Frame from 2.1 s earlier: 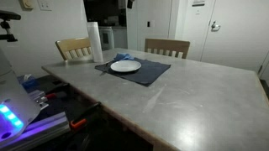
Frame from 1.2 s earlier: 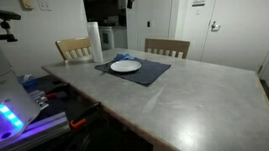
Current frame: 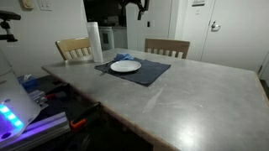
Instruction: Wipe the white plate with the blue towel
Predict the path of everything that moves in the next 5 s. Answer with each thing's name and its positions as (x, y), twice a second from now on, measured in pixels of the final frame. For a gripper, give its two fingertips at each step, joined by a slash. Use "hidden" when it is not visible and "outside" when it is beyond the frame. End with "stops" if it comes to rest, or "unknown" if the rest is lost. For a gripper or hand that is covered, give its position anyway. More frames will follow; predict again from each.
gripper: (140, 20)/(124, 16) (137, 22)/(122, 18) (134, 28)/(121, 24) (134, 30)/(121, 25) (128, 32)/(116, 28) (119, 37)/(111, 34) (120, 44)/(112, 41) (120, 46)/(112, 43) (120, 50)/(113, 47) (123, 52)/(116, 50) (124, 56)/(117, 53)

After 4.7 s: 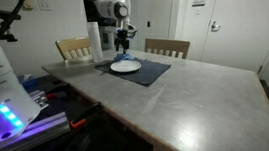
blue towel: (124, 57) (124, 57) (124, 57) (124, 57) (124, 57) (124, 57) (124, 57) (124, 54) (125, 48) (122, 45) (120, 47)
gripper: (124, 54)/(117, 51) (123, 57)/(116, 54) (123, 57)/(116, 54) (122, 57)/(116, 54) (120, 58)/(117, 56) (119, 57)/(118, 57) (119, 57)/(118, 57) (120, 53)/(119, 52) (121, 45)/(121, 45) (118, 41)/(117, 41) (116, 42)/(115, 42)

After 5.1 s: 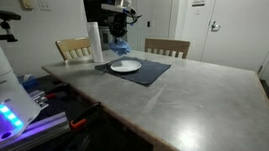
blue towel: (120, 47) (123, 53) (121, 59) (120, 64) (124, 65) (129, 65) (133, 65) (132, 64) (127, 63) (120, 64) (123, 66)
gripper: (116, 43)/(115, 43) (119, 49)/(118, 49) (116, 56)/(115, 55) (116, 63)/(115, 62) (120, 65)/(119, 65) (124, 66)/(124, 65) (129, 65)/(128, 65) (127, 65)/(126, 64) (122, 62)/(121, 62) (114, 63)/(113, 63) (118, 67)/(117, 66)

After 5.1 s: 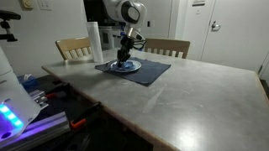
blue towel: (124, 66) (133, 66) (132, 65) (129, 64) (123, 65) (117, 67) (120, 68) (126, 68) (131, 65) (131, 64) (126, 63)
gripper: (119, 67)/(118, 67) (128, 68)/(127, 68) (126, 66)/(126, 66) (123, 64)/(122, 64) (118, 63)/(117, 62) (111, 65)/(111, 65) (116, 69)/(116, 69) (121, 69)/(121, 69) (128, 68)/(127, 68) (126, 65)/(126, 65) (121, 63)/(121, 62)

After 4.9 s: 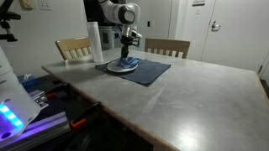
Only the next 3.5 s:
blue towel: (127, 63) (123, 63) (122, 64) (128, 63) (130, 62) (129, 61) (128, 59) (127, 57)
gripper: (122, 63)/(122, 63) (118, 62)/(118, 62) (117, 64)/(117, 64) (123, 65)/(122, 65) (124, 62)/(124, 62) (126, 53)/(126, 53) (124, 52)/(123, 51) (122, 57)/(121, 57)

